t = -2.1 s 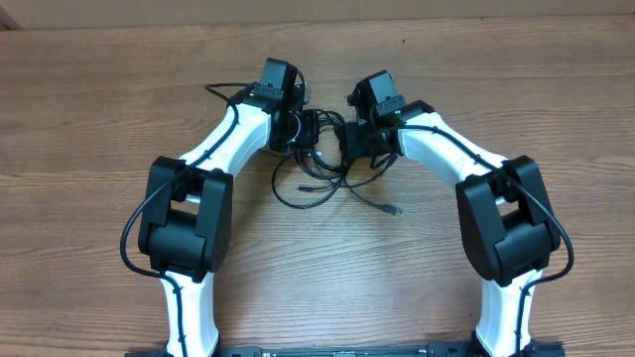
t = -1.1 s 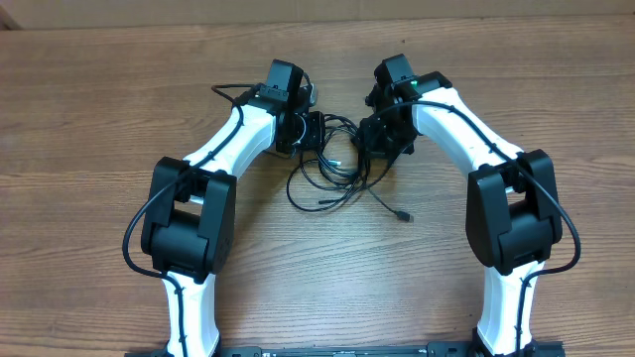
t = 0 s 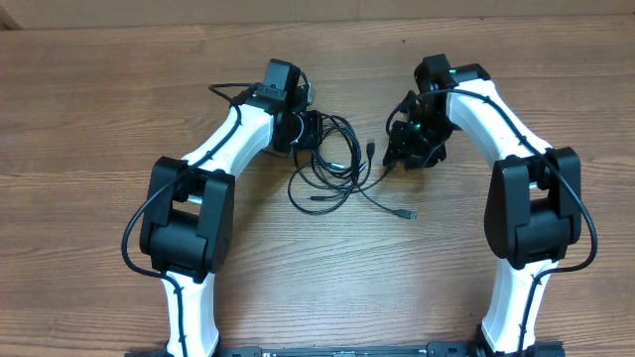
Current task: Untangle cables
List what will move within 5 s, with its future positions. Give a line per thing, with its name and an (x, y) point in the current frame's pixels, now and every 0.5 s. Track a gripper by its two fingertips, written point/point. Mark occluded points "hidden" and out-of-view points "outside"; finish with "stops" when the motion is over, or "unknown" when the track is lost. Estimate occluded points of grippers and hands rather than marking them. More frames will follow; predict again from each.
tangled black cables: (338, 168) (320, 91) (322, 108) (320, 113) (322, 109) (325, 115) (319, 118) (313, 117) (308, 116) (311, 115) (324, 113)
robot's left gripper: (321, 141)/(321, 141) (318, 58)/(319, 58) (320, 74)/(320, 74) (318, 88)/(318, 88) (322, 88)/(322, 89) (317, 92)/(317, 92) (314, 89)/(314, 89) (315, 90)/(315, 90) (315, 90)/(315, 90) (316, 88)/(316, 88) (322, 91)/(322, 91)
robot's right gripper: (387, 165)/(403, 168) (398, 136)/(437, 148) (397, 137)/(436, 149) (397, 137)/(436, 149) (397, 136)/(436, 148) (372, 107)/(384, 114) (351, 102)/(356, 103) (322, 87)/(330, 86) (310, 80)/(318, 79) (306, 76)/(314, 74) (326, 73)/(340, 72)

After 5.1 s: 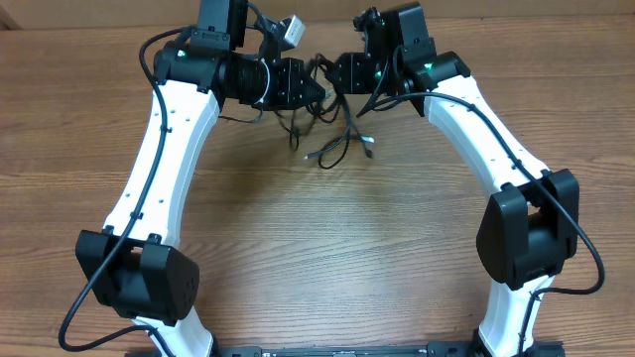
tangled black cables: (326, 113) (344, 122) (332, 144) (329, 146) (332, 147) (332, 148) (330, 142) (318, 103) (304, 122) (305, 127) (333, 115)
robot's left gripper: (323, 93)/(323, 93) (289, 84)/(290, 84) (278, 96)/(278, 96) (245, 107)/(291, 103) (303, 118)/(324, 120) (316, 134)/(342, 137) (328, 133)/(328, 133) (333, 52)/(333, 52) (299, 17)/(300, 17) (314, 69)/(314, 69) (359, 57)/(359, 58)
robot's right gripper: (336, 77)/(352, 77) (451, 77)/(471, 83) (428, 84)/(455, 95) (407, 95)/(430, 111) (406, 96)/(431, 112) (408, 99)/(436, 115) (407, 99)/(436, 115) (383, 102)/(413, 116) (361, 98)/(391, 110) (352, 95)/(372, 105) (330, 102)/(354, 111)

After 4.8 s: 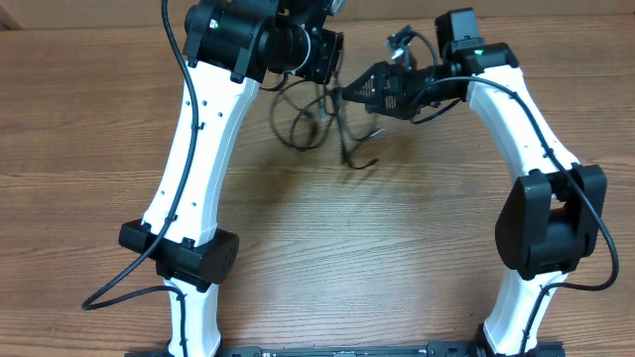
tangled black cables: (320, 116) (351, 114) (376, 127) (375, 127) (375, 127) (375, 127) (375, 127) (375, 127) (375, 127) (369, 126) (345, 124)
robot's left gripper: (338, 57)/(338, 57) (357, 54)/(357, 54) outside (150, 37)/(178, 35) (217, 73)/(259, 62) (299, 99)/(335, 94) (331, 105)/(360, 102) (337, 106)/(359, 103) (355, 105)/(358, 104) (356, 113)/(357, 113) (345, 66)/(346, 66)
robot's right gripper: (344, 98)/(363, 107) (341, 106)/(378, 112) (395, 93)/(435, 105) (401, 99)/(441, 113) (387, 102)/(424, 117) (385, 103)/(423, 117) (386, 103)/(423, 118) (385, 102)/(423, 117) (385, 102)/(423, 117) (386, 104)/(422, 118) (388, 116)/(417, 129)

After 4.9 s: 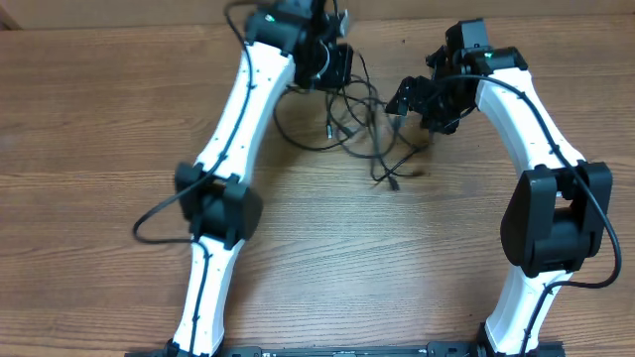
tangled black cables: (353, 124) (314, 122) (305, 144) (312, 160) stops
robot's left gripper: (349, 79)/(349, 79) (322, 46)/(323, 46) (309, 103)/(310, 103) (285, 112)/(311, 112) (293, 127)/(304, 127) (288, 149)/(292, 149) (280, 158)/(283, 158) (277, 164)/(284, 163) (276, 163)/(285, 163) (277, 162)/(286, 162) (285, 133)/(294, 131)
robot's right gripper: (389, 112)/(418, 124) (386, 120)/(412, 133) (377, 117)/(394, 128) (380, 120)/(390, 127) (354, 120)/(368, 126) (335, 115)/(352, 120) (332, 114)/(349, 119) (308, 121)/(323, 123) (313, 123)/(324, 124) (320, 130)/(322, 131) (322, 137)/(324, 137)

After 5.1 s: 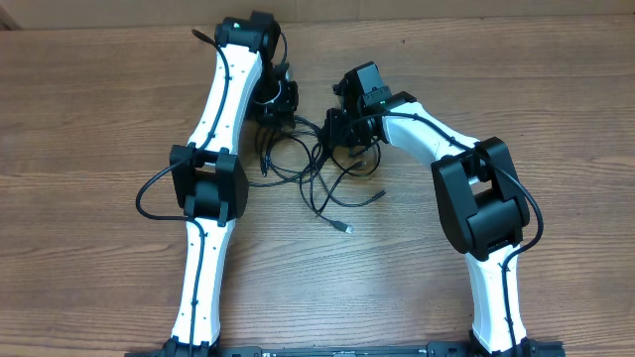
tangled black cables: (312, 164) (313, 171) stops
robot's left gripper: (286, 125)/(295, 124) (300, 134)/(308, 133) (302, 134)/(309, 133) (301, 136)/(307, 136) (305, 138)/(311, 137) (303, 137)/(309, 137) (302, 136)/(308, 136) (302, 136)/(309, 135) (301, 137)/(309, 136) (299, 136)/(308, 136) (293, 135)/(302, 135)
robot's right gripper: (323, 139)/(325, 139) (324, 157)/(327, 157) (313, 149)/(325, 152) (314, 147)/(327, 150) (320, 141)/(333, 143) (331, 145)/(341, 147) (330, 146)/(340, 148) (332, 158)/(344, 160) (329, 154)/(341, 155) (328, 153)/(340, 154) (324, 152)/(338, 152)

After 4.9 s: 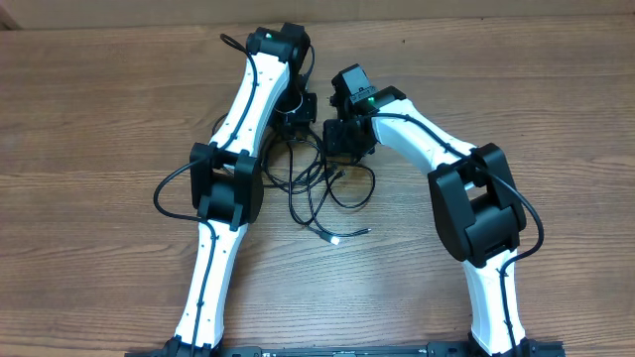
tangled black cables: (313, 177) (308, 173) (312, 172) (319, 172) (326, 172) (329, 173) stops
robot's left gripper: (296, 136)/(305, 135) (282, 132)/(290, 130) (289, 134)/(297, 133) (299, 133)/(308, 132) (304, 140)/(312, 139) stops
robot's right gripper: (325, 152)/(338, 152) (328, 152)/(344, 151) (336, 149)/(352, 148) (344, 151)/(366, 148) (358, 150)/(389, 147) (356, 149)/(391, 143) (354, 141)/(390, 133) (358, 140)/(395, 133) (369, 140)/(408, 135) (369, 142)/(408, 137) (366, 149)/(401, 142)

